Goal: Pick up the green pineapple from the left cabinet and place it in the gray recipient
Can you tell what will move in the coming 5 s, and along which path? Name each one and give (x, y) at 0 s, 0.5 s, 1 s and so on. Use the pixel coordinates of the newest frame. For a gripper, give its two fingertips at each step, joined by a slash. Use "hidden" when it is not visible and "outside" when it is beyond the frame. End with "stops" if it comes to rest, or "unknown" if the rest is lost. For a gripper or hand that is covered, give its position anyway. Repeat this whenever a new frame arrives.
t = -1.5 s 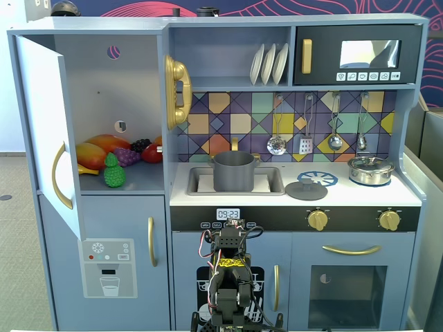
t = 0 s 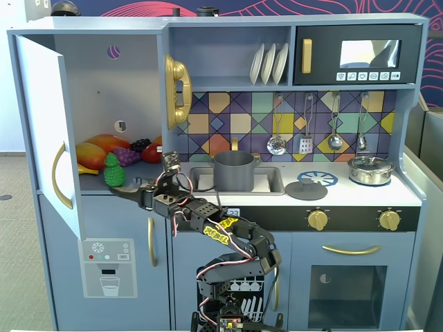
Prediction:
green toy pineapple: (113, 172) (113, 172) (113, 172) (113, 170) (113, 167) (112, 163) (150, 155) (201, 130) hidden hidden hidden
black robot gripper: (109, 189)/(134, 180) (105, 186)/(131, 177) (101, 183)/(128, 173) (99, 180)/(126, 171) (100, 177)/(124, 169) (102, 174)/(123, 166) (138, 168)/(160, 163) (194, 140)/(218, 137) (219, 144)/(239, 144) (219, 146)/(244, 145) (221, 142)/(244, 141)

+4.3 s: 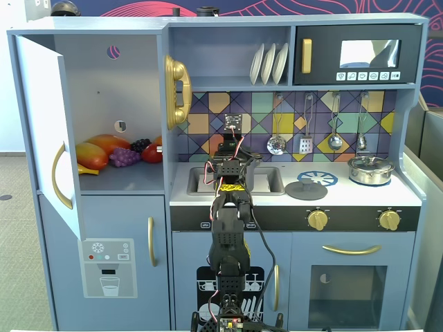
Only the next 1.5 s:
black robot gripper: (219, 149)/(240, 149) (219, 140)/(250, 138) (225, 145)/(235, 145) (229, 221)/(234, 221)

